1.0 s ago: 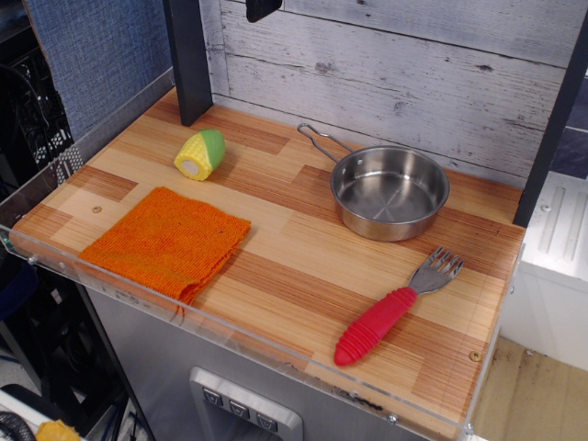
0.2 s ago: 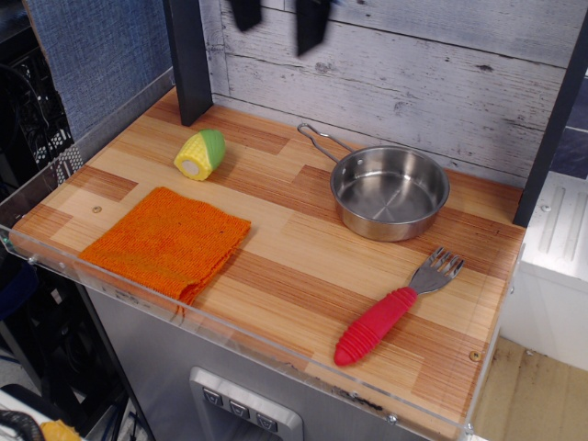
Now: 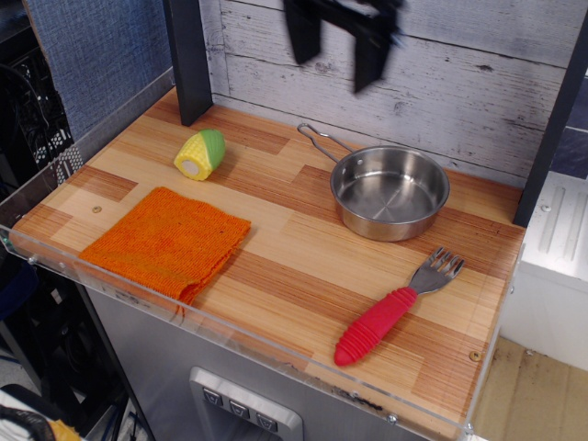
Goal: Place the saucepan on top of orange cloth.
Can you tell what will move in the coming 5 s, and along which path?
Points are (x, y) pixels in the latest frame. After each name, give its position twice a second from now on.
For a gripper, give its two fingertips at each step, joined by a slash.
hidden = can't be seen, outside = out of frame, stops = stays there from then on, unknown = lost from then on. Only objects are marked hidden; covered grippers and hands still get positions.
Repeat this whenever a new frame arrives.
steel saucepan: (387, 190) (387, 190) (387, 190) (386, 190) (379, 188) (350, 112) (241, 83) (150, 174) (179, 221) (190, 216) (171, 199)
red-handled fork: (398, 307) (398, 307) (398, 307) (396, 302) (391, 297) stops
black robot gripper: (303, 62)/(360, 90) (373, 130)/(427, 166) (404, 178)/(456, 220) (389, 213)/(432, 249) (398, 229)/(413, 243) (392, 137)/(405, 147) (294, 105)/(308, 111) (195, 196)/(209, 201) (216, 245)/(228, 251) (226, 239)/(238, 245) (210, 218)/(223, 221)

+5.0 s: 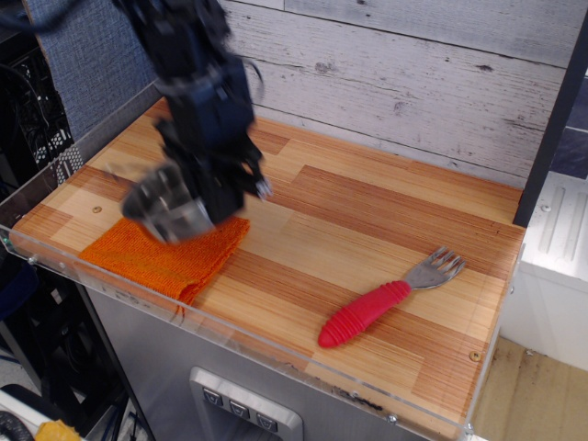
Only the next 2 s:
steel saucepan: (171, 199) (152, 208) (147, 235) (158, 234) (161, 233)
black robot gripper: (210, 218)/(223, 221) (187, 227)/(199, 232) (182, 258)/(194, 264) (178, 195)/(216, 214) (163, 70)/(223, 94)

